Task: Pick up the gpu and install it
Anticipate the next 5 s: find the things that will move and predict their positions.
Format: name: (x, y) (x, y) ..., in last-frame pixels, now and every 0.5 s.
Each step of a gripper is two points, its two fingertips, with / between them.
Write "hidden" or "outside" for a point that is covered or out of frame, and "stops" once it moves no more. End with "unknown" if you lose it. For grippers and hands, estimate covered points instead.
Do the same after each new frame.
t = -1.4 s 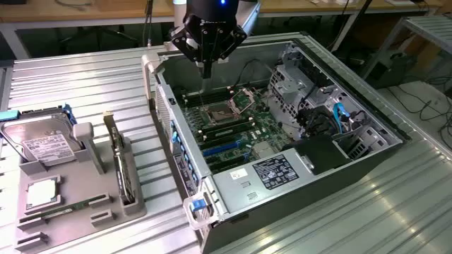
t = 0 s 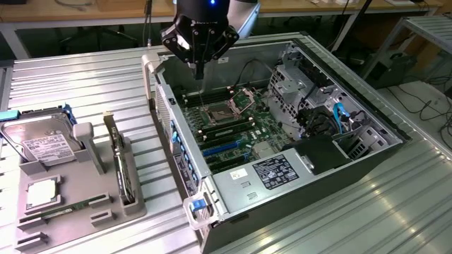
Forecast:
gripper: (198, 77)/(198, 77) (196, 77)/(196, 77) (193, 77)/(193, 78) (191, 78)/(191, 78) (189, 78)/(188, 78) (187, 79)/(187, 79) (185, 79)/(184, 79) (182, 79)/(181, 79) (180, 80)/(179, 80) (177, 80)/(177, 80) (175, 80)/(175, 80)

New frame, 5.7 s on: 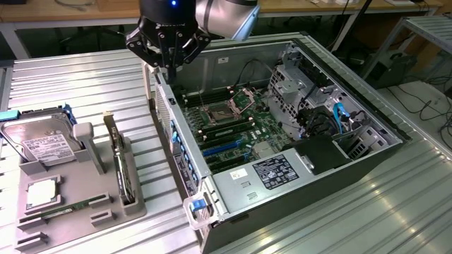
gripper: (172, 81)/(171, 81) (170, 81)/(169, 81) (167, 82)/(167, 82) (165, 82)/(165, 82) (162, 83)/(162, 83) (161, 84)/(160, 84) (159, 86)/(158, 86) (156, 89)/(156, 90) (153, 93)/(153, 93) (149, 96)/(148, 96) (143, 99)/(142, 100)

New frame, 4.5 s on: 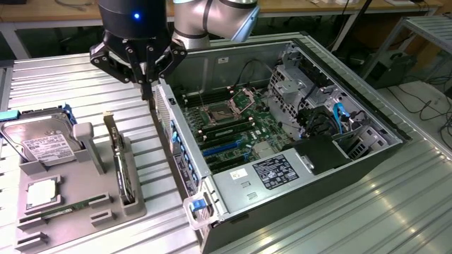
gripper: (149, 96)/(148, 96) (143, 99)/(142, 100) (135, 103)/(135, 103) (126, 108)/(125, 108) (113, 112)/(113, 112) (100, 116)/(100, 116) (96, 117)/(96, 117) (96, 117)/(96, 117) (96, 117)/(96, 117) (105, 115)/(88, 118) (111, 114)/(80, 119)

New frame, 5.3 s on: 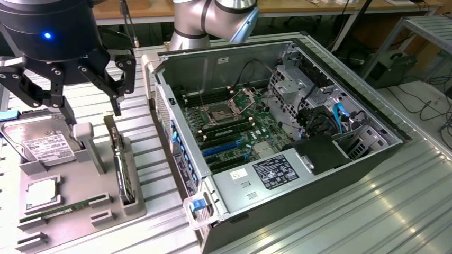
gripper: (115, 113)/(76, 120) (117, 116)/(76, 124) (118, 120)/(78, 128) (120, 125)/(80, 132) (120, 128)/(82, 136) (121, 131)/(83, 139) (123, 135)/(85, 143) (124, 139)/(87, 147) (125, 142)/(89, 150) (127, 145)/(91, 154) (128, 149)/(93, 157)

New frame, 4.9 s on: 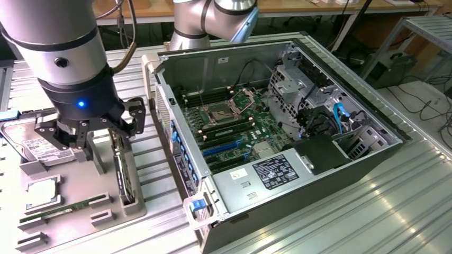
gripper: (128, 148)/(93, 156) (129, 154)/(95, 162) (131, 158)/(98, 166) (131, 161)/(99, 169) (132, 164)/(100, 172) (134, 166)/(103, 174) (135, 168)/(104, 176) (136, 169)/(106, 178) (136, 170)/(106, 178) (135, 170)/(109, 177) (132, 172)/(113, 177)

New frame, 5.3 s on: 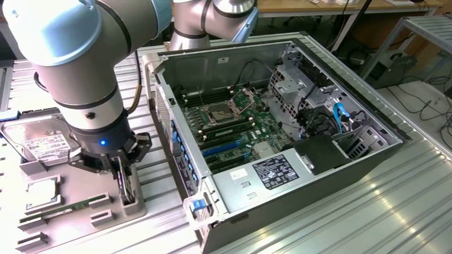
graphics card: (121, 164) (121, 164) (121, 164) (120, 164) (120, 163) (118, 161) (117, 159) (116, 158) (115, 156) stops
gripper: (129, 173)/(116, 177) (127, 174)/(118, 176) (127, 174)/(118, 176) (127, 174)/(118, 176) (127, 172)/(118, 175) (126, 170)/(117, 172) (125, 168)/(116, 170) (125, 166)/(115, 169) (124, 164)/(114, 167) stops

